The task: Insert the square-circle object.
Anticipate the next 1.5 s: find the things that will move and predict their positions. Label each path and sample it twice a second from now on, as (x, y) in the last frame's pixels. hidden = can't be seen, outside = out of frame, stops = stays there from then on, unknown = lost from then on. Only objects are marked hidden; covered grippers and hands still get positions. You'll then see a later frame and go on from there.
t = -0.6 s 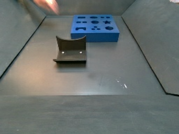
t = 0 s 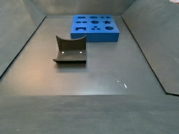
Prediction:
red two-pronged peg: hidden (105, 2) (107, 5) (106, 7)

